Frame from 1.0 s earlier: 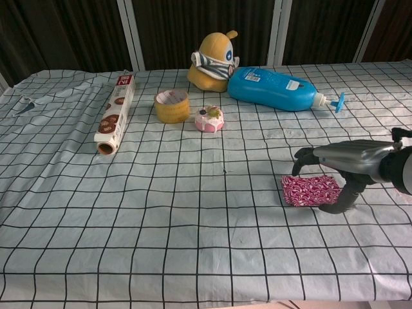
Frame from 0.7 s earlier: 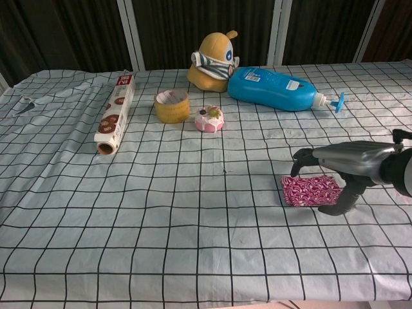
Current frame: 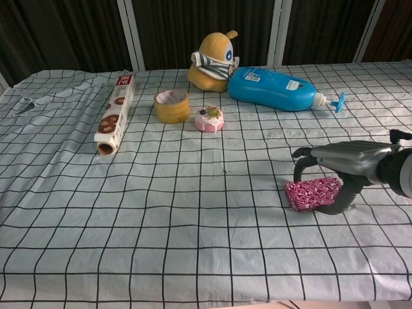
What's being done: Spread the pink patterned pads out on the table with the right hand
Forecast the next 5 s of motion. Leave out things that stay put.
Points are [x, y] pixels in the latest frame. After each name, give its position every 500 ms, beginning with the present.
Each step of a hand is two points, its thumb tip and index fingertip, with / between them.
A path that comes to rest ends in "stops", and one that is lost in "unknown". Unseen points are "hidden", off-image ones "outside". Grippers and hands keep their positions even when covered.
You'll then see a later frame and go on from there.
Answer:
pink patterned pad: [313, 192] [323, 173] [367, 163] [365, 169] stops
pink patterned pad: hidden [317, 195] [317, 195] [317, 195] [317, 195] [318, 195] [319, 195] [320, 194] [317, 183] [295, 152] [281, 160]
gray robot hand: [316, 208]/[297, 183] [324, 187]/[304, 161] [364, 174]/[346, 151] [360, 186]/[332, 150] [344, 203]/[315, 169] [335, 209]/[309, 178] [334, 209]/[311, 180] [332, 208]/[311, 182] [331, 197]/[309, 171] [305, 165]/[292, 142] [303, 171]/[281, 127]

